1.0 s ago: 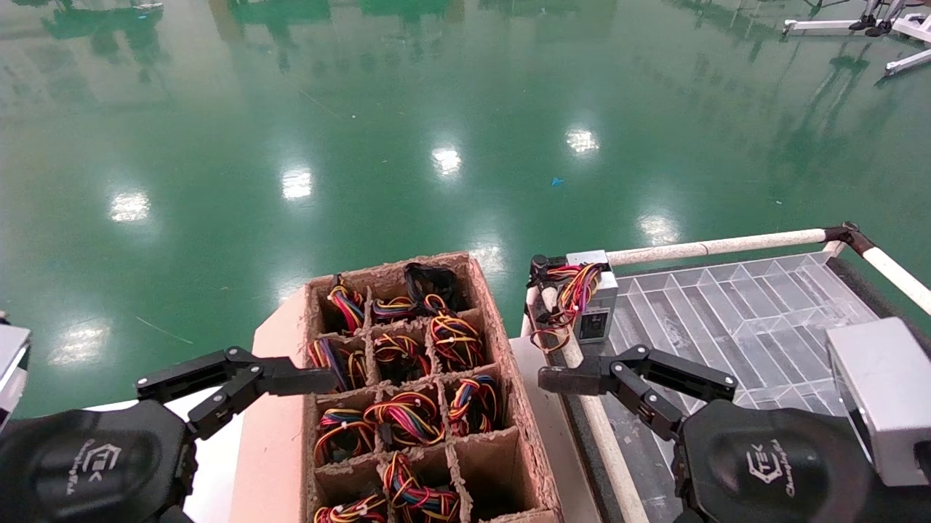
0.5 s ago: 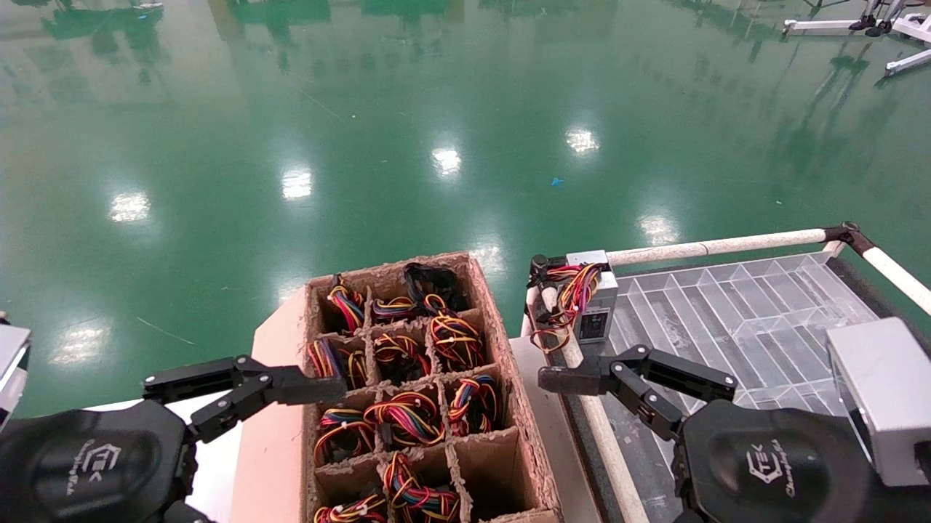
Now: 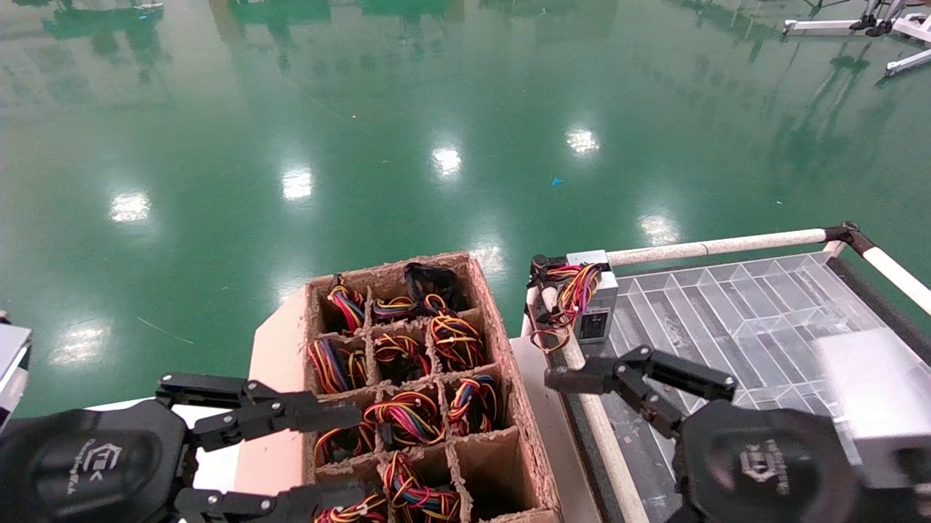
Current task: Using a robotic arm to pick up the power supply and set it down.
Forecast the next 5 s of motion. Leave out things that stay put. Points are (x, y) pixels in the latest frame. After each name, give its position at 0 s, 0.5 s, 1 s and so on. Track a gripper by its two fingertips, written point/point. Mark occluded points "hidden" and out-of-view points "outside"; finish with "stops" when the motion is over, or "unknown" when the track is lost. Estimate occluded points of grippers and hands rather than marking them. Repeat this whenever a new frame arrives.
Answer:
gray power supply with colored cables: (473, 418) (473, 418) (473, 418) (473, 418) (473, 418) (469, 407) (493, 300) (593, 214) (667, 279) (642, 307) (614, 324)
left gripper: (361, 415)/(364, 494) (361, 428)/(363, 479) (362, 441)/(362, 465) (361, 434)/(363, 474) (355, 406)/(359, 509) (344, 386)/(317, 522) (337, 381)/(300, 522) stops
right gripper: (545, 379)/(575, 522) (515, 366)/(538, 483) (485, 354)/(502, 443) (470, 355)/(482, 417) (473, 374)/(478, 396) (478, 347)/(481, 358) (520, 183)/(523, 197) (624, 108)/(627, 125) (703, 171)/(705, 186) (670, 218)/(672, 232) (630, 243)/(631, 256)

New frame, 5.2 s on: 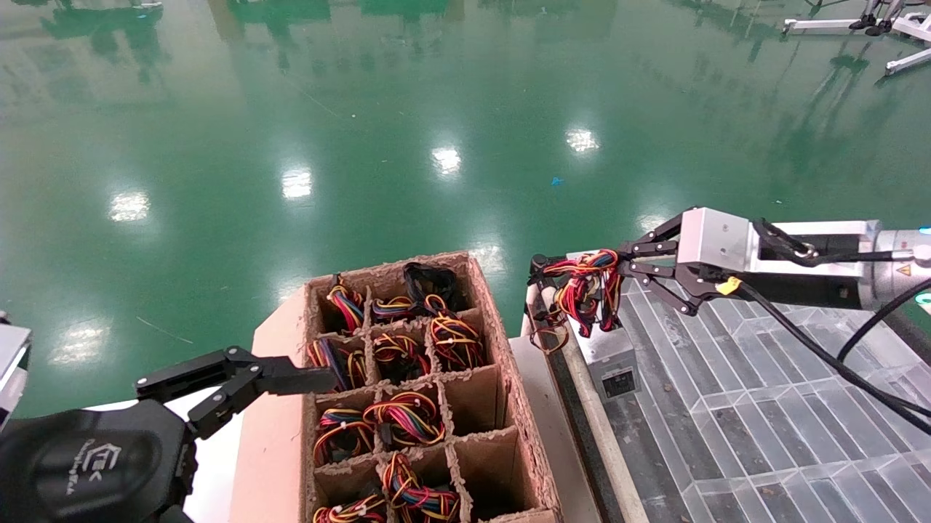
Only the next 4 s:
gray power supply with colored cables: (602, 331) (611, 335) (618, 339) (618, 343) (615, 349) stops
right gripper: (614, 253)/(615, 266) (631, 258)/(631, 272) (641, 260)/(643, 276) (639, 247)/(637, 282) (674, 217)/(659, 281) (708, 191)/(683, 275) (675, 205)/(645, 296) (630, 240)/(599, 338) (576, 309)/(554, 442)

